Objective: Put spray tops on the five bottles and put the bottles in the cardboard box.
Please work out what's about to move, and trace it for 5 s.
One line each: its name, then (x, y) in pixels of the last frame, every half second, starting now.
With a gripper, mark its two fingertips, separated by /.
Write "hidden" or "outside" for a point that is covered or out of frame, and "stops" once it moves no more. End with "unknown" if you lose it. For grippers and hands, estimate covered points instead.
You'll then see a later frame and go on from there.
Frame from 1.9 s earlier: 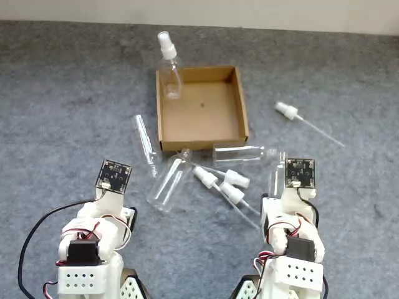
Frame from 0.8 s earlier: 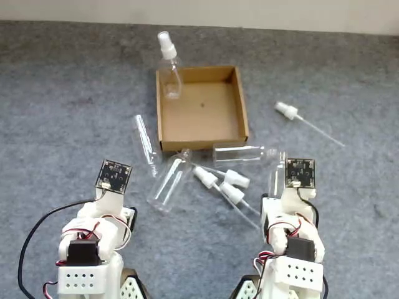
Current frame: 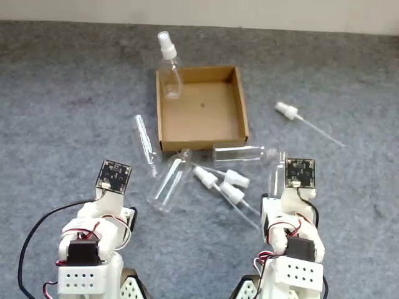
clear plastic bottle: (280, 181) (280, 181) (280, 181) (280, 181) (280, 181) (281, 182) (299, 163) (305, 158) (301, 158) (295, 159) (294, 159)
right gripper: (279, 204)/(286, 204) (279, 204)/(286, 204) (279, 204)/(286, 204) (279, 204)/(286, 204) (279, 204)/(286, 204) (281, 205)/(287, 205) (296, 189)/(302, 189) (302, 152)/(312, 149) (291, 130)/(307, 124) (281, 116)/(299, 109) (287, 113)/(296, 109)

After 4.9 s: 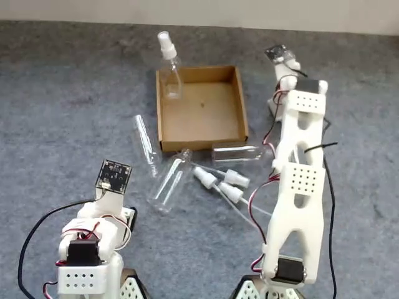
left gripper: (112, 211)/(118, 212) (112, 211)/(118, 212) (65, 213)/(72, 212) outside outside outside outside outside (82, 167)/(89, 165) (96, 173)/(106, 168) (107, 178)/(121, 171)
right gripper: (284, 118)/(294, 114) (297, 92)/(307, 90) (213, 160)/(222, 155) (160, 176)/(168, 170) (115, 179)/(121, 173) (115, 180)/(122, 173) (144, 176)/(153, 169) (217, 167)/(228, 161) (290, 157)/(304, 152) (293, 159)/(312, 154) (292, 160)/(310, 155)

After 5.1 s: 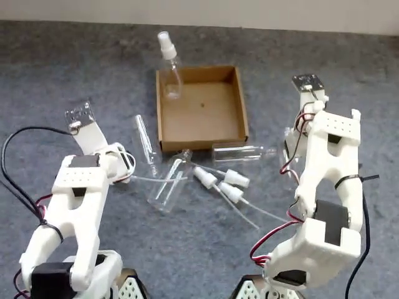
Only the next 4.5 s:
white spray top with tube: (135, 178) (137, 175) (134, 182) (125, 187) (116, 189) (109, 191) (106, 191) (104, 190) (105, 189) (111, 186)
left gripper: (109, 179)/(124, 172) (114, 177)/(126, 172) (110, 177)/(121, 177) (101, 180)/(113, 179) (93, 184)/(104, 180) (85, 187)/(97, 181) (81, 186)/(94, 180) (78, 185)/(91, 179) (85, 183)/(97, 179) (106, 177)/(118, 180)

